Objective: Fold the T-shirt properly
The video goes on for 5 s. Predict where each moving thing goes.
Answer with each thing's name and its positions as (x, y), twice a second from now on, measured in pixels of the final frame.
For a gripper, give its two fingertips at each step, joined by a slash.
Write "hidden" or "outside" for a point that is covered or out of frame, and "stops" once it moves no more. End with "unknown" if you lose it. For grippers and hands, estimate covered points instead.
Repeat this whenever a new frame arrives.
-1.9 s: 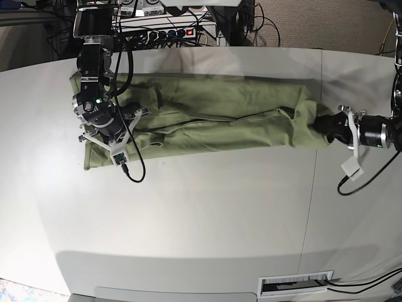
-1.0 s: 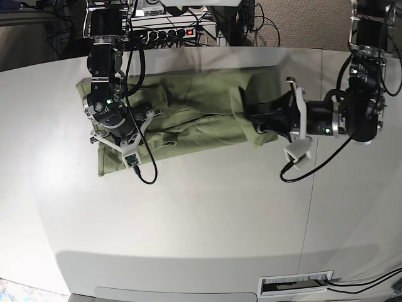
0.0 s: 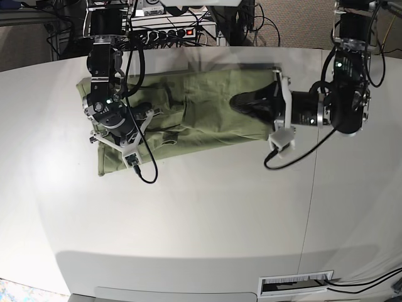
robot's right gripper: (137, 134)/(136, 134) (112, 133)/(111, 133) (60, 114)/(58, 115) (83, 125)/(72, 126) (99, 126)/(88, 126) (102, 131)/(93, 130) (106, 149)/(97, 147) (118, 147)/(109, 147) (110, 165)/(103, 164) (124, 138)/(114, 140) (112, 135)/(100, 138)

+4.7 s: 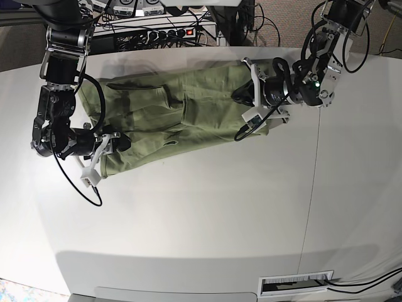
olive green T-shirt: (180, 113) (180, 113) (179, 113) (182, 113) (184, 114) (191, 119) (189, 123) (175, 129) (171, 132) (193, 134) (221, 142)
robot's left gripper: (233, 100)/(233, 100) (233, 100)/(233, 100) (233, 100)/(233, 100) (233, 99)/(232, 98) (229, 100)/(228, 99) (215, 100)/(214, 99) (233, 107)/(232, 107) (242, 113)/(241, 112) (234, 108)/(234, 108) (231, 106)/(231, 105) (227, 105)/(227, 105)
robot's right gripper: (126, 136)/(115, 139) (105, 137)/(94, 140) (109, 127)/(98, 129) (140, 131)/(130, 133) (130, 130)/(129, 130) (154, 149)/(153, 149) (127, 148)/(125, 148) (119, 156)/(118, 156) (118, 159)/(117, 160) (180, 173)/(179, 173) (245, 158)/(244, 159)

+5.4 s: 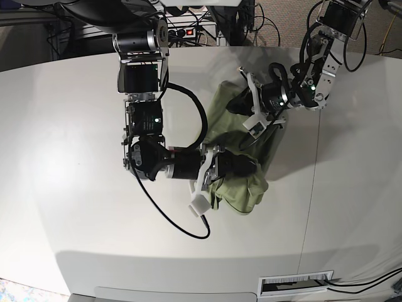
olive green T-shirt: (242, 148) (244, 149) (249, 148) (251, 141) (263, 128) (265, 126) (268, 121) (268, 124) (268, 126) (268, 144) (270, 156)
robot's left gripper: (230, 111)/(229, 111) (230, 114)/(230, 113) (236, 118)/(235, 117) (246, 119)/(246, 119) (253, 110)/(253, 109) (256, 106)/(255, 105) (278, 105)/(278, 104) (273, 93)/(273, 92) (277, 92)/(277, 91) (289, 122)/(288, 122) (288, 122)/(288, 122)
robot's right gripper: (250, 159)/(249, 160) (256, 154)/(255, 155) (260, 151)/(259, 152) (252, 153)/(252, 154) (275, 128)/(274, 130) (268, 145)/(265, 153) (200, 214)/(193, 219) (209, 199)/(209, 199) (213, 191)/(212, 192) (195, 199)/(195, 200) (211, 206)/(211, 206)

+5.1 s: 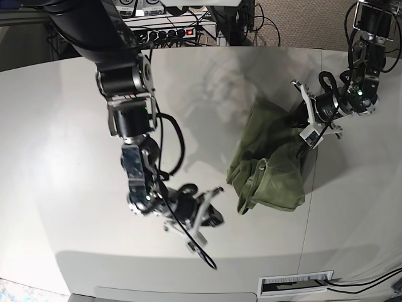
olive green T-shirt: (271, 157) (274, 154) (277, 151) (287, 147) (300, 142) stops
robot's left gripper: (288, 122)/(287, 122) (285, 119)/(285, 119) (286, 120)/(285, 119) (294, 119)/(294, 119) (336, 143)/(335, 143) (325, 158)/(325, 157) (293, 139)/(293, 139) (310, 154)/(309, 154) (327, 157)/(327, 157) (331, 156)/(328, 152) (339, 154)/(335, 149)
robot's right gripper: (218, 213)/(218, 213) (237, 200)/(236, 201) (260, 155)/(260, 155) (265, 171)/(265, 171) (255, 186)/(255, 187) (253, 188)/(253, 188) (255, 187)/(254, 187) (255, 185)/(255, 186) (255, 184)/(255, 184) (254, 178)/(254, 178) (254, 178)/(254, 178)

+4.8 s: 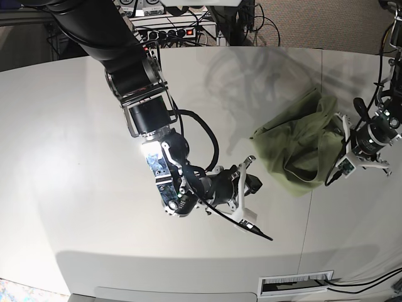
robot's left gripper: (344, 165)/(340, 161) (336, 128)/(330, 118) (329, 140)/(323, 130) (332, 142)/(325, 132) (328, 145)/(327, 144) (330, 138)/(329, 137) (326, 144)/(320, 133) (323, 134)/(317, 124) (325, 142)/(324, 141) (345, 170)/(344, 169) (369, 161)/(359, 151)

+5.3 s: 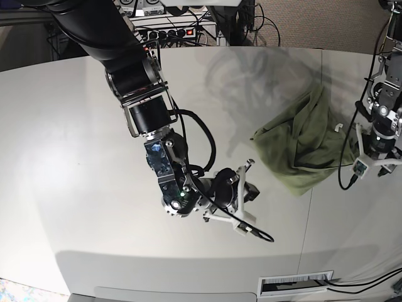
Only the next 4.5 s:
olive green T-shirt: (306, 143) (306, 144) (307, 145) (307, 145) (308, 145) (329, 141) (344, 137) stops
robot's left gripper: (379, 177)/(367, 168) (327, 154)/(326, 153) (293, 125)/(292, 124) (302, 114)/(301, 113) (306, 109)/(305, 109) (354, 112)/(354, 112) (384, 143)/(383, 143) (391, 165)/(391, 165) (335, 154)/(335, 153) (327, 155)/(327, 154)
robot's right gripper: (251, 186)/(251, 186) (254, 194)/(253, 195) (261, 169)/(261, 169) (262, 161)/(262, 161) (261, 165)/(261, 165) (257, 175)/(256, 175) stops

